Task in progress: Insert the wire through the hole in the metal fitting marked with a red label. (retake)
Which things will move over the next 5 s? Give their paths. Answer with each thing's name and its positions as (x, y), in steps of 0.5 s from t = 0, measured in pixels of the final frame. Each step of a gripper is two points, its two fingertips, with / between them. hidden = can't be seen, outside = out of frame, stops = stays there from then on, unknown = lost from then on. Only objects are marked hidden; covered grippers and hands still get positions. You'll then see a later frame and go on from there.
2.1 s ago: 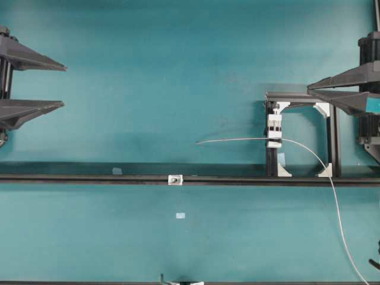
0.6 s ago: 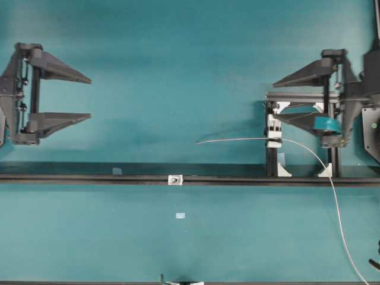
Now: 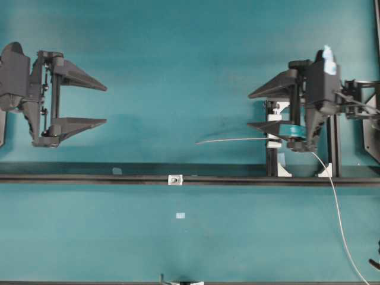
thin white wire: (321, 162) (321, 162) (321, 162) (321, 162) (321, 162) (321, 161) (320, 160) (317, 161) (301, 162) (292, 162) (293, 168)
robot's left gripper: (108, 92)/(107, 123) (115, 96)/(115, 125) (123, 99)/(123, 127) (129, 100)/(129, 128) (130, 101)/(130, 128) (130, 101)/(130, 128) (130, 101)/(130, 128) (130, 101)/(130, 128) (130, 101)/(130, 128) (130, 100)/(130, 127) (131, 112)/(130, 139)
robot's right gripper: (252, 129)/(255, 97) (238, 137)/(240, 107) (229, 145)/(232, 115) (225, 147)/(228, 118) (222, 145)/(226, 117) (220, 142)/(223, 121) (222, 132)/(222, 131) (221, 130)/(221, 129) (223, 122)/(223, 121) (225, 119)/(225, 119) (229, 131)/(229, 130)

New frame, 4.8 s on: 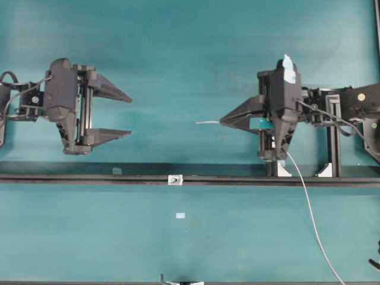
thin white wire: (293, 162) (294, 176) (290, 185) (283, 194) (280, 197) (279, 198) (279, 199) (279, 199) (276, 201) (270, 202) (260, 203)
robot's left gripper: (131, 105)/(130, 133) (136, 126)/(133, 154) (147, 149)/(142, 177) (156, 164)/(150, 191) stops
robot's right gripper: (227, 123)/(227, 122) (226, 146)/(226, 145) (227, 165)/(227, 164) (219, 182)/(219, 181) (216, 180)/(216, 179) (216, 182)/(216, 181) (216, 182)/(216, 181) (214, 183)/(214, 182) (213, 184)/(213, 183) (208, 186)/(208, 185) (199, 182)/(199, 181)

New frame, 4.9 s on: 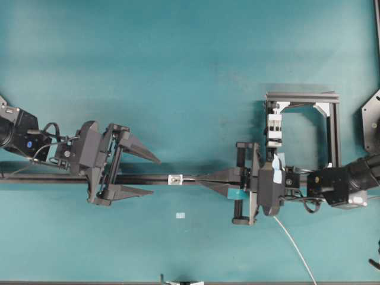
thin white wire: (261, 203) (254, 204) (252, 204) (252, 204) (252, 204) (252, 204) (252, 204) (252, 204) (247, 208) (241, 211) (231, 206)
robot's left gripper: (158, 165)/(152, 192) (158, 165)/(152, 192) (160, 165)/(154, 192) (164, 165)/(158, 192) (166, 169)/(162, 190) (165, 179)/(165, 180) (165, 180)/(165, 180) (165, 180)/(165, 180) (164, 179)/(164, 180) (155, 178)/(155, 178) (132, 175)/(132, 175)
robot's right gripper: (201, 183)/(201, 182) (193, 182)/(193, 181) (192, 181)/(192, 180) (192, 181)/(192, 180) (192, 181)/(192, 180) (192, 181)/(192, 180) (192, 182)/(192, 181) (191, 182)/(191, 181) (189, 201)/(192, 164) stops

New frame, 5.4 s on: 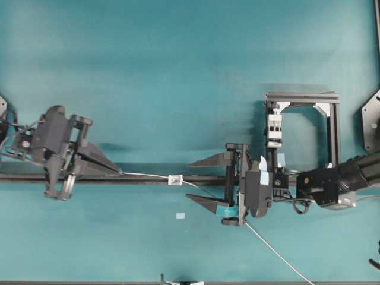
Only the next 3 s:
robot's left gripper: (116, 172)/(116, 172) (98, 174)/(98, 174) (98, 175)/(98, 176) (104, 155)/(95, 190) (108, 143)/(101, 178) (110, 124)/(106, 160) (110, 110)/(107, 146)
robot's right gripper: (190, 201)/(193, 165) (190, 201)/(193, 165) (190, 201)/(193, 165) (190, 201)/(193, 165) (198, 196)/(200, 160) (205, 172)/(210, 136) (212, 151)/(219, 116)

